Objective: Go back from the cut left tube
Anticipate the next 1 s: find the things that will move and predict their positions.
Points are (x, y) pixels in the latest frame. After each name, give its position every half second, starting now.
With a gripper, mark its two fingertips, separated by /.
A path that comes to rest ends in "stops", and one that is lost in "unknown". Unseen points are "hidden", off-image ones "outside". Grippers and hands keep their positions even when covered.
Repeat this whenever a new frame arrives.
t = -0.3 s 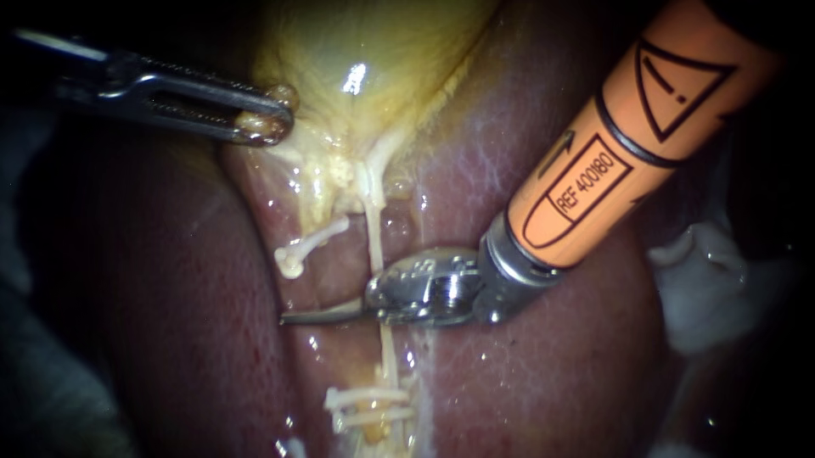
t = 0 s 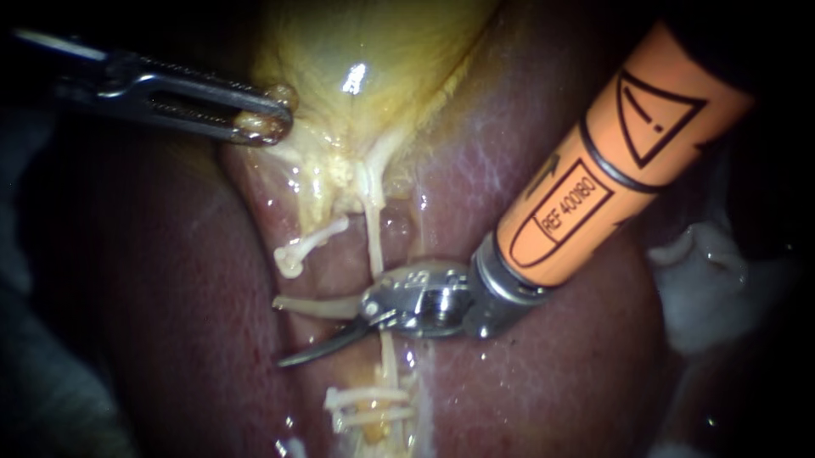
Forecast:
right gripper: (274, 303)/(279, 364) (335, 304)/(343, 377) (461, 249)/(463, 329)

